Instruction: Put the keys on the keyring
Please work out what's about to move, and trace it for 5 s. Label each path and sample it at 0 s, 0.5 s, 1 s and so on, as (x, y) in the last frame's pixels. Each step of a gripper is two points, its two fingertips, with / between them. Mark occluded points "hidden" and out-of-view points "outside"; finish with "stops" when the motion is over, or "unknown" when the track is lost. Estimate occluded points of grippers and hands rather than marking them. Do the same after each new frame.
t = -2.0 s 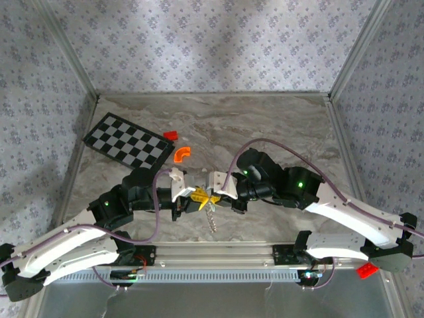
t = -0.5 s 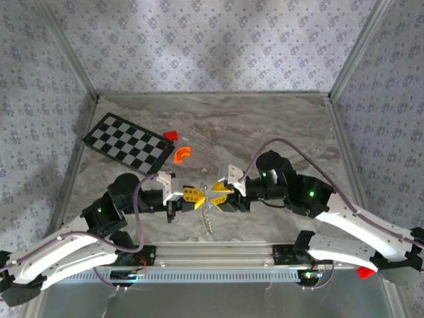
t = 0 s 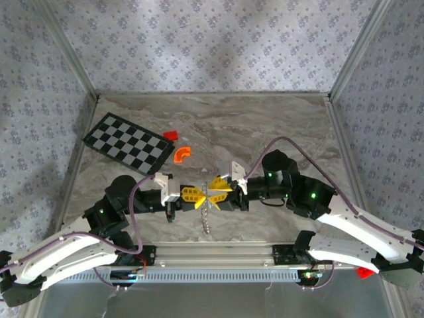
large metal keyring with small rings: (205, 208) (205, 207) (206, 206) (209, 207) (212, 205) (214, 209) (216, 211) (213, 209) (213, 208) (211, 210) (210, 213)
key with pale green tag: (209, 204) (207, 201) (205, 203) (208, 203) (218, 201) (219, 205) (219, 207) (218, 205) (217, 205) (215, 205) (214, 205)
robot's left gripper: (205, 195)/(205, 195) (204, 193)/(204, 193) (204, 193)/(204, 193) (204, 191)/(205, 195) (203, 191)/(205, 197) (211, 193)/(212, 200) (212, 192)/(213, 198) (213, 193)/(213, 199) (214, 195)/(215, 199) (214, 198)/(214, 198) (211, 199)/(211, 199)
robot's right gripper: (209, 199)/(210, 188) (209, 198)/(209, 192) (207, 197)/(207, 195) (211, 198)/(211, 198) (217, 197)/(217, 197) (219, 205)/(219, 205) (220, 203)/(220, 203) (219, 202)/(219, 201) (218, 201)/(218, 201) (218, 201)/(218, 201) (217, 204)/(217, 196)

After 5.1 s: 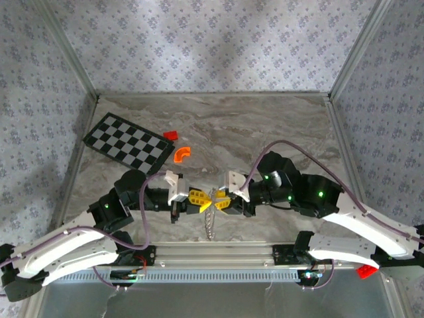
large metal keyring with small rings: (211, 214) (208, 213) (205, 213) (206, 212) (206, 212) (206, 210) (206, 208) (205, 208) (205, 207) (203, 206) (201, 208)
robot's left gripper: (211, 200)/(211, 200) (207, 202)/(207, 202) (206, 203)/(206, 203) (206, 200)/(206, 200) (206, 199)/(206, 199) (206, 196)/(206, 196) (206, 195)/(206, 196) (206, 195)/(206, 195) (207, 194)/(207, 194) (205, 193)/(205, 193) (207, 198)/(207, 198)
robot's right gripper: (216, 205)/(216, 197) (212, 206)/(212, 201) (211, 203)/(211, 203) (211, 204)/(211, 204) (218, 215)/(218, 201) (212, 211)/(213, 193) (209, 204)/(210, 196) (210, 201)/(210, 201) (208, 203)/(208, 203) (220, 209)/(222, 194) (211, 205)/(213, 193)

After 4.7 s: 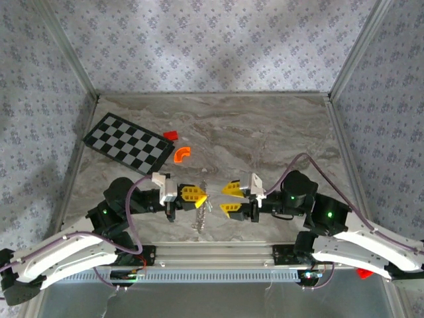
large metal keyring with small rings: (201, 207) (201, 209) (204, 211) (209, 210) (211, 209) (209, 209) (209, 208) (209, 208) (206, 207) (207, 204) (209, 204)
robot's right gripper: (219, 205)/(221, 193) (210, 205)/(211, 194) (209, 201)/(209, 201) (214, 200)/(214, 200) (213, 199)/(213, 199) (211, 199)/(211, 199) (211, 198)/(211, 198) (211, 199)/(211, 199) (208, 201)/(208, 194) (209, 197)/(209, 192) (211, 194)/(211, 194)

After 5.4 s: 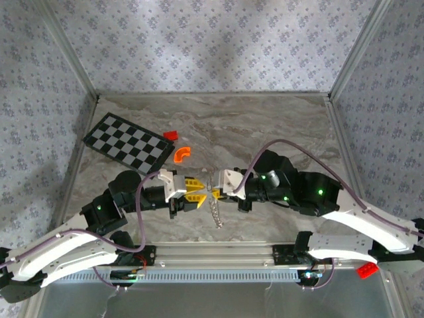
large metal keyring with small rings: (213, 201) (211, 205) (211, 204) (211, 205) (211, 206) (212, 206) (210, 207) (208, 207) (206, 207) (202, 209) (207, 210)
key with pale green tag: (215, 201) (215, 202) (214, 202) (214, 202) (214, 202) (213, 202) (212, 202) (211, 202) (211, 203) (212, 205) (216, 211)
robot's left gripper: (204, 187)/(206, 195) (207, 186)/(208, 194) (210, 189)/(211, 194) (210, 192)/(210, 195) (210, 194)/(210, 194) (210, 193)/(210, 193) (207, 194)/(207, 194) stops
robot's right gripper: (214, 192)/(214, 192) (213, 196)/(213, 196) (215, 197)/(215, 196) (214, 197)/(214, 197) (214, 198)/(214, 197) (216, 200)/(217, 188) (217, 200)/(218, 192) (216, 199)/(216, 195) (215, 198)/(215, 198) (211, 200)/(211, 200) (211, 204)/(212, 195)

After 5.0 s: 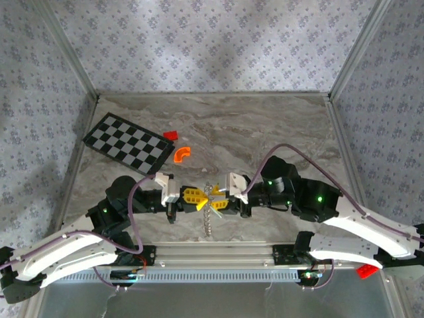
large metal keyring with small rings: (207, 210) (205, 207) (208, 206) (211, 207) (213, 209) (215, 206) (215, 207) (214, 206) (212, 205) stops
key with pale green tag: (216, 211) (210, 208) (213, 206) (215, 203) (216, 206) (218, 203) (218, 203) (218, 202) stops
robot's right gripper: (211, 204)/(211, 195) (213, 202)/(214, 192) (211, 196)/(211, 196) (214, 194)/(214, 194) (215, 200)/(215, 199) (217, 196)/(217, 196) (216, 196)/(216, 196) (215, 199)/(215, 192) (217, 195)/(218, 187) (213, 193)/(214, 189) (213, 192)/(213, 191)

